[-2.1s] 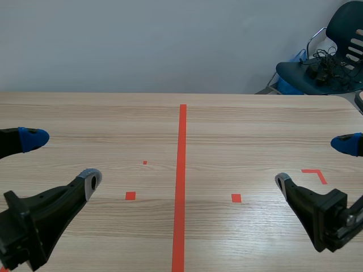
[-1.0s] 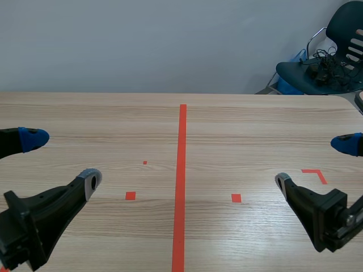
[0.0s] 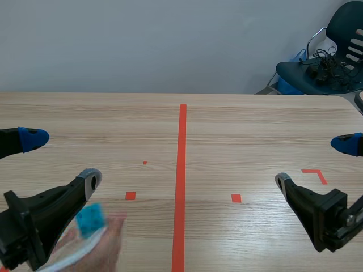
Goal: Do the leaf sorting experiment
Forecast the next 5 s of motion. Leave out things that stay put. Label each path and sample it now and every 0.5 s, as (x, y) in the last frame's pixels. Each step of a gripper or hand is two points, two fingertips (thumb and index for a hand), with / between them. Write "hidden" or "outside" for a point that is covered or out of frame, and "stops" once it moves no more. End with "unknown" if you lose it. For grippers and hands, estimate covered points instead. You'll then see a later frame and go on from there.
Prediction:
white card with long narrow leaf: (78, 245) (141, 207) (192, 177) (192, 177) (192, 177) (192, 177) (192, 177) (191, 180) (231, 173) (297, 159) (352, 153)
human hand: (73, 230)/(115, 216) (110, 225)/(146, 213) (140, 222)/(171, 211) outside outside outside outside outside outside outside outside
robot's right gripper: (276, 171)/(330, 140) (276, 171)/(330, 140) (276, 170)/(330, 139) (275, 180)/(326, 144) (255, 189)/(290, 149) (204, 195)/(235, 158) (169, 196)/(204, 160) (182, 182)/(189, 175) (217, 151)/(220, 147) (335, 120)/(339, 119) (360, 134)/outside

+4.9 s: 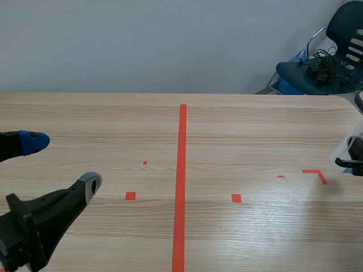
white card with long narrow leaf: (351, 148) (358, 173) (359, 178) stops
white card with fern leaf: hidden hidden hidden (164, 189) (188, 187) (193, 186) (193, 186) (193, 186) (193, 185) (130, 171) (67, 156)
human hand: outside outside outside (146, 189)/(189, 181) (162, 191)/(210, 189) (142, 218)/(198, 203) outside outside outside outside outside
robot's left gripper: (49, 143)/(95, 173) (49, 142)/(95, 173) (49, 143)/(95, 173) (49, 143)/(95, 173) (49, 142)/(95, 173) (52, 142)/(96, 173) (104, 178)/(136, 214) (168, 178)/(197, 213) (188, 178)/(200, 190) (202, 179)/(203, 180) (81, 131)/(82, 132)
robot's right gripper: (358, 135)/(362, 136) outside (356, 132)/outside (328, 90)/outside (276, 126)/(315, 95) (268, 124)/(309, 99) (272, 104)/(312, 85) (270, 111)/(310, 91) stops

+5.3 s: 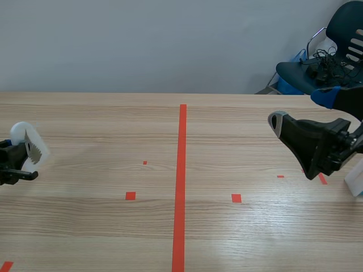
white card with fern leaf: (29, 147) (23, 155) (16, 162) (14, 165) stops
white card with broad lobed leaf: hidden hidden hidden (158, 190) (179, 185) (192, 181) (192, 181) (189, 184) (186, 186) (251, 167) (326, 188)
human hand: outside outside outside (137, 192)/(183, 195) (158, 184)/(201, 190) outside outside outside outside outside outside
robot's left gripper: (24, 143)/(25, 144) (5, 154)/(7, 154) outside/(13, 140) (24, 86)/(59, 111) (49, 95)/(84, 124) stops
robot's right gripper: (270, 112)/(310, 92) (270, 112)/(310, 92) (270, 112)/(310, 92) (295, 97)/(340, 77) (295, 96)/(340, 77) (251, 136)/(290, 109) (198, 181)/(232, 158) (165, 196)/(202, 167) (182, 188)/(186, 185) (240, 149)/(244, 147) (341, 188)/(347, 187)

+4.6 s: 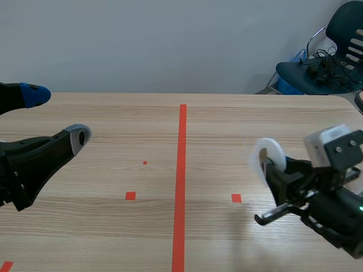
white card with broad lobed leaf: (268, 162) (341, 195) (349, 191) stops
white card with small leaflet sprig: hidden hidden hidden hidden hidden (181, 177) (186, 173) (193, 169) stops
human hand: outside outside outside outside outside (164, 172)/(176, 167) (157, 170)/(174, 158) (148, 168)/(171, 146) outside outside outside
robot's left gripper: (49, 96)/(84, 126) (49, 96)/(84, 126) (48, 99)/(83, 128) (48, 99)/(83, 128) (48, 99)/(83, 128) (48, 99)/(83, 128) (48, 98)/(83, 128) (59, 110)/(93, 140) (120, 138)/(154, 170) (155, 151)/(186, 180) (196, 152)/(222, 178)
robot's right gripper: (267, 158)/(272, 157) (341, 188)/(346, 188) (347, 180)/outside (340, 121)/outside (287, 80)/(343, 59) (263, 121)/(324, 95) stops

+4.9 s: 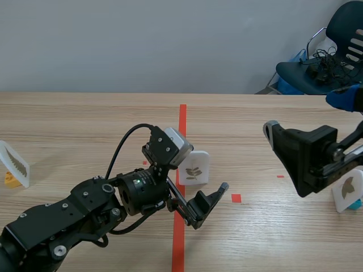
white card with small leaflet sprig: (194, 168) (194, 169) (194, 169) (199, 152) (137, 153) (57, 160) (13, 160) (5, 159) (7, 168) (7, 171) (7, 171)
robot's left gripper: (192, 150)/(223, 182) (195, 157)/(208, 170) (187, 169)/(192, 173) (195, 163)/(196, 164) (102, 131)/(104, 132) (18, 162)/(20, 162) (7, 160)/(9, 159) outside outside/(3, 164) outside/(1, 105) (25, 109)/(56, 139)

